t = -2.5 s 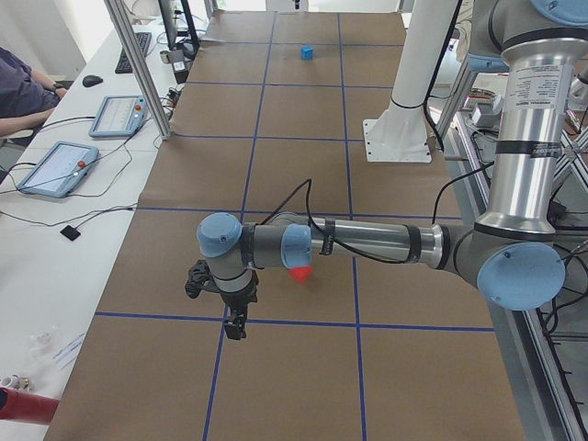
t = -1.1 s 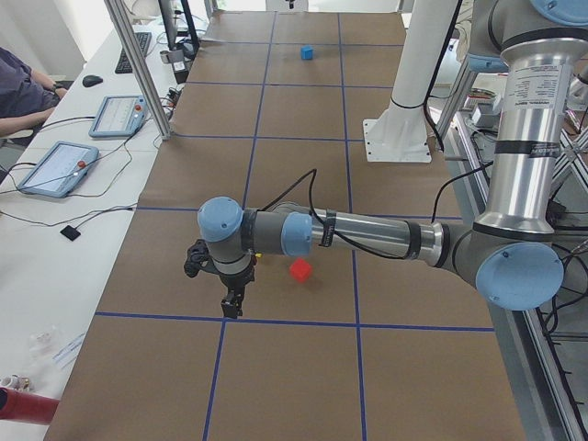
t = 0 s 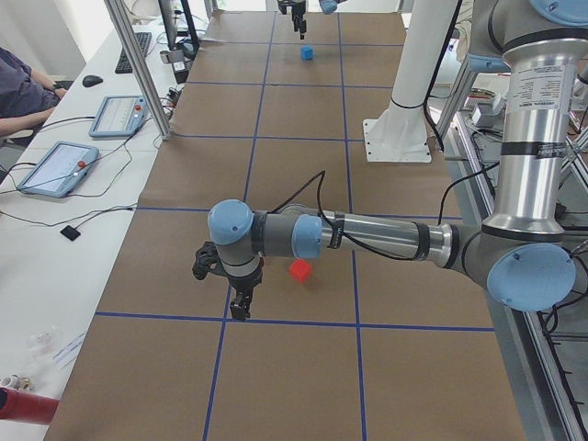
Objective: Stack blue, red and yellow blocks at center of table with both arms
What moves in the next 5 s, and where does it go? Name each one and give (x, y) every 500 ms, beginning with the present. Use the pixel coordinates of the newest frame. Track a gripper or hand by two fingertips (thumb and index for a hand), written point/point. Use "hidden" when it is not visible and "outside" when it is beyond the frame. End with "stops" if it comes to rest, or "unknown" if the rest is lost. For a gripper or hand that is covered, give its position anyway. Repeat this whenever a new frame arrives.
blue block: (307, 52) (307, 52) (306, 52) (304, 50) (301, 48) (296, 49) (285, 61) (276, 99) (274, 122) (278, 130) (278, 132)
robot's right gripper: (304, 41)/(299, 34) (308, 49)/(301, 41) (309, 53)/(302, 45) (307, 56)/(301, 50) (306, 55)/(302, 51) (293, 53)/(291, 48) (279, 73)/(277, 68) (268, 112)/(268, 105) (270, 129)/(271, 122) (273, 134)/(273, 127) (274, 137)/(274, 130)

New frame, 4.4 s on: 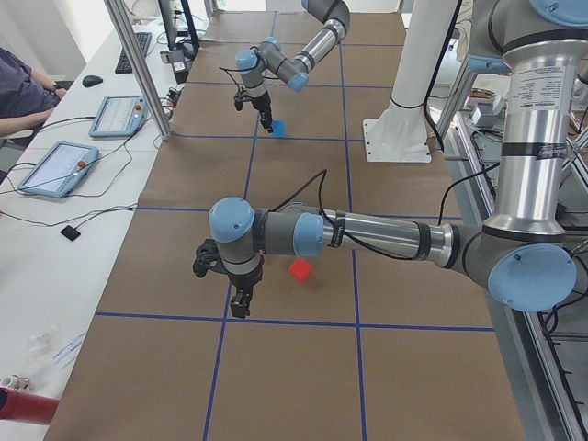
red block: (300, 270) (300, 270) (300, 270) (300, 270) (300, 270) (300, 270) (300, 270) (300, 270) (300, 270) (300, 270) (299, 252)
robot's left gripper: (246, 312)/(257, 281) (246, 312)/(257, 281) (246, 312)/(257, 280) (246, 298)/(254, 267) (272, 277)/(281, 249) (288, 269)/(302, 247) (292, 272)/(308, 252) (291, 273)/(307, 253) (289, 277)/(305, 257) (293, 280)/(309, 261) (297, 277)/(309, 263)
robot's right gripper: (273, 134)/(273, 126) (274, 137)/(274, 129) (273, 139)/(274, 127) (263, 126)/(266, 113) (261, 99)/(263, 88) (265, 87)/(265, 77) stops

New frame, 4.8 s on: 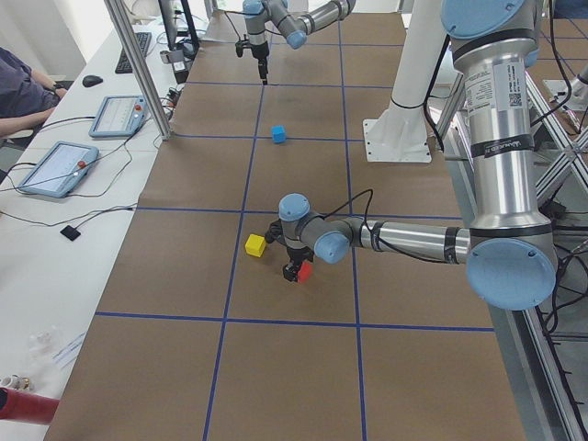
red block: (300, 270) (297, 230) (294, 189) (290, 150) (283, 126) (280, 115) (278, 118) (277, 121) stops
robot's left gripper: (295, 280)/(310, 261) (300, 268)/(308, 256) (300, 221)/(306, 209) (291, 143)/(293, 134) (285, 116)/(285, 108) (285, 118)/(282, 111) (283, 121)/(280, 114) (280, 125)/(278, 118) (279, 128)/(276, 121) (279, 128)/(275, 117) (273, 115)/(271, 101)
robot's right gripper: (268, 86)/(268, 76) (265, 82)/(265, 72) (261, 74)/(261, 64) (260, 64)/(259, 55) (259, 51)/(257, 42) (262, 44)/(259, 35) stops

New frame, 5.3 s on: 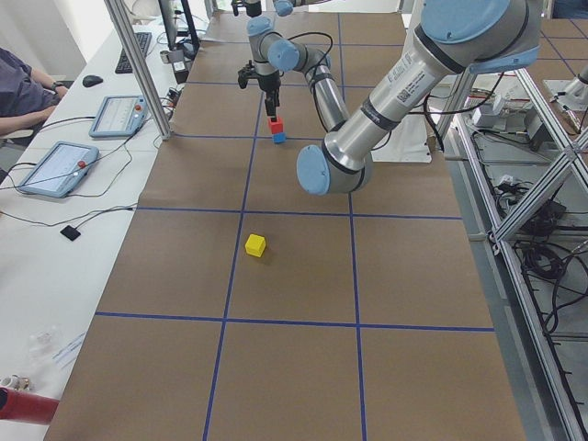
yellow block: (255, 245) (255, 245) (255, 245) (255, 245) (255, 245) (255, 245) (255, 245) (256, 244) (257, 242) (258, 240) (260, 202)
robot's left gripper: (275, 122)/(278, 108) (270, 182)/(278, 166) (251, 217)/(262, 200) (242, 235)/(254, 217) (241, 244)/(253, 225) (240, 250)/(251, 230) (240, 253)/(249, 233) (245, 250)/(253, 230) (251, 254)/(259, 234) (256, 246)/(261, 234) (263, 206)/(266, 194)

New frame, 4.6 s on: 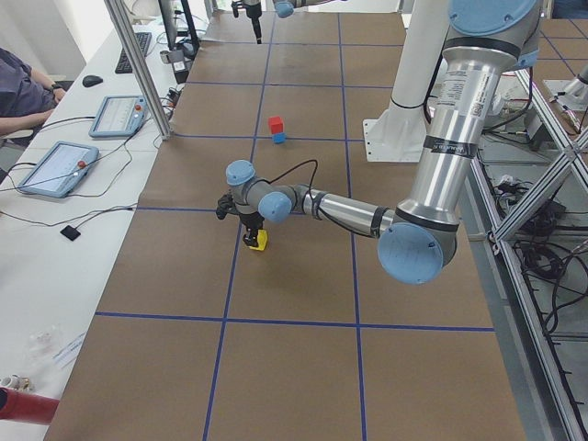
yellow block: (258, 240) (261, 187) (263, 134) (267, 121) (271, 113) (273, 110) (274, 113) stops
long reacher stick: hidden hidden (16, 59) (15, 60) (15, 61) (15, 61) (15, 59) (21, 56) (35, 51) (49, 50) (64, 59)
hand on the left: outside outside (18, 62)/(25, 67) (19, 63)/(25, 68) (20, 64)/(26, 69) (21, 65)/(27, 70) (22, 66)/(29, 72) (27, 70)/(34, 75) (38, 78)/(45, 82) (48, 84)/(53, 88) (52, 88)/(58, 90)
robot's left gripper: (258, 242)/(263, 230) (263, 185)/(266, 175) (267, 125)/(267, 117) (277, 108)/(274, 101) (278, 112)/(274, 105) (276, 115)/(272, 108) (276, 117)/(273, 109) (277, 119)/(274, 111) (278, 119)/(273, 108) (274, 112)/(270, 98) (268, 163)/(273, 146)

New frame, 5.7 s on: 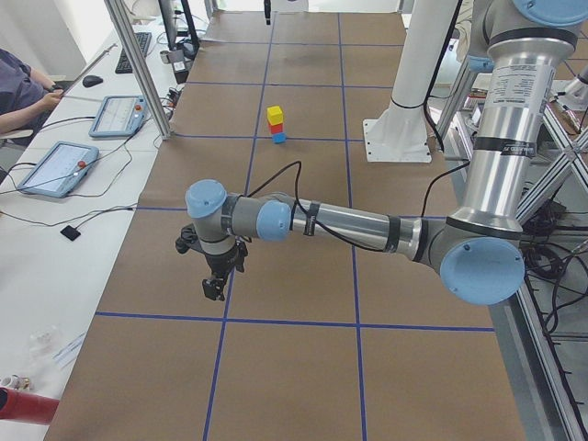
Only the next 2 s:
long reacher stick: (84, 71) (82, 75) (79, 79) (77, 84) (74, 88)
robot's left gripper: (221, 296)/(240, 270) (225, 325)/(245, 297) (233, 324)/(246, 293) (238, 325)/(250, 295) (238, 326)/(250, 296)
robot's right gripper: (271, 27)/(271, 18) (281, 20)/(281, 12) (290, 13)/(290, 6) stops

